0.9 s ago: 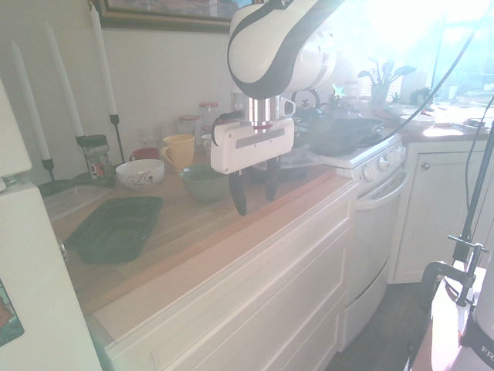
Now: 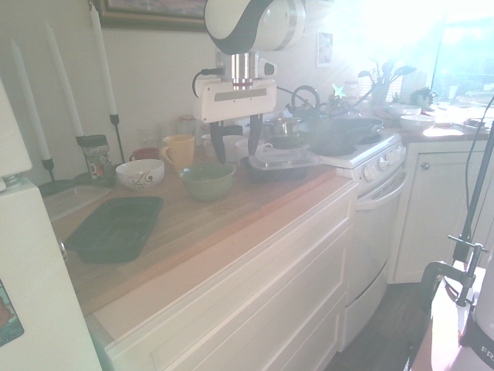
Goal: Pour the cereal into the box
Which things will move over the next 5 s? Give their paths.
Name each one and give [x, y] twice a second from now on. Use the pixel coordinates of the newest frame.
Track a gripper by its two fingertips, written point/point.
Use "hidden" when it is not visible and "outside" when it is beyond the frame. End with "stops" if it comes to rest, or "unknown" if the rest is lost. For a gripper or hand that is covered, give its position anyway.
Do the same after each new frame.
green bowl: [208, 182] [208, 182] [208, 182] [208, 182] [208, 182] [208, 182] [208, 180] [205, 176] [192, 165] [173, 150] [158, 145]
robot gripper: [223, 164]/[252, 155] [225, 154]/[250, 148] [221, 162]/[244, 154] [213, 175]/[235, 165] [207, 180]/[228, 170] [213, 179]/[228, 171] [218, 176]/[228, 171] [220, 171]/[227, 166] [210, 159]/[216, 154] [192, 143]/[198, 139] [175, 135]/[181, 131]

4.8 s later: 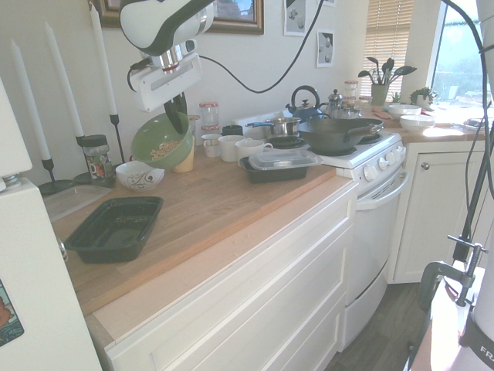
green bowl: [162, 141] [151, 151] [141, 161] [131, 169] [127, 174] [128, 168] [127, 162] [123, 156] [127, 140] [156, 129] [190, 145]
tan cereal pieces: [164, 151] [155, 161] [146, 172] [137, 182] [131, 194] [128, 211] [126, 225] [125, 229] stops
robot gripper: [181, 134]/[187, 129] [167, 138]/[172, 133] [152, 142]/[157, 137] [138, 146]/[144, 140] [131, 149]/[137, 143] [136, 147]/[140, 141] [139, 145]/[143, 139] [138, 140]/[142, 134] [143, 124]/[148, 119] [174, 119]/[180, 114] [209, 140]/[216, 136]

